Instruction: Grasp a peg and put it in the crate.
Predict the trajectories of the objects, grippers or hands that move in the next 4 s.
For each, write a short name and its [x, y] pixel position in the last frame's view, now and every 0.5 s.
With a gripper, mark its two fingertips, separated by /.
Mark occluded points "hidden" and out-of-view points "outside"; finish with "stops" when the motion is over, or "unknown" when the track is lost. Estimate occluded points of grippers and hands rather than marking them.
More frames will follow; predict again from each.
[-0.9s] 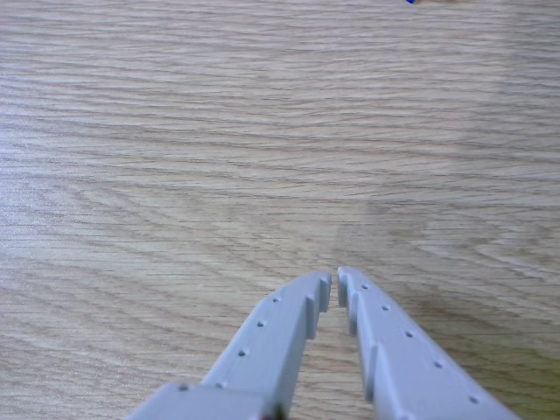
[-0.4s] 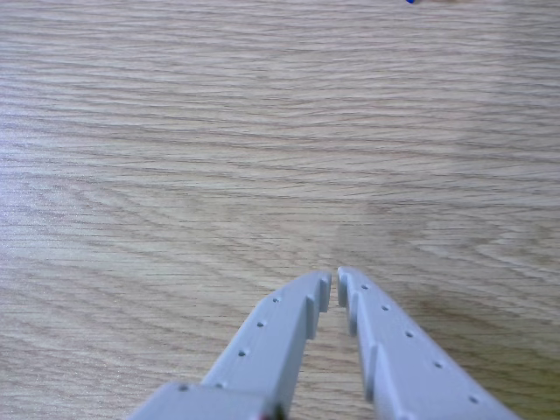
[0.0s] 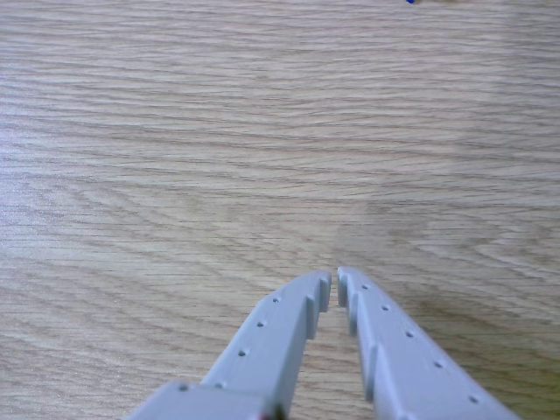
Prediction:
blue clothes peg: [378, 0] hidden [395, 176] [279, 236] [284, 242] [272, 267] [305, 265] [325, 264] [325, 264]
white robot gripper: [328, 273]/[341, 270] [327, 273]/[341, 269] [326, 275]/[341, 270] [252, 267]/[340, 270] [237, 270]/[340, 270] [247, 269]/[341, 271] [283, 270]/[342, 272] [305, 271]/[343, 272] [305, 271]/[343, 271]

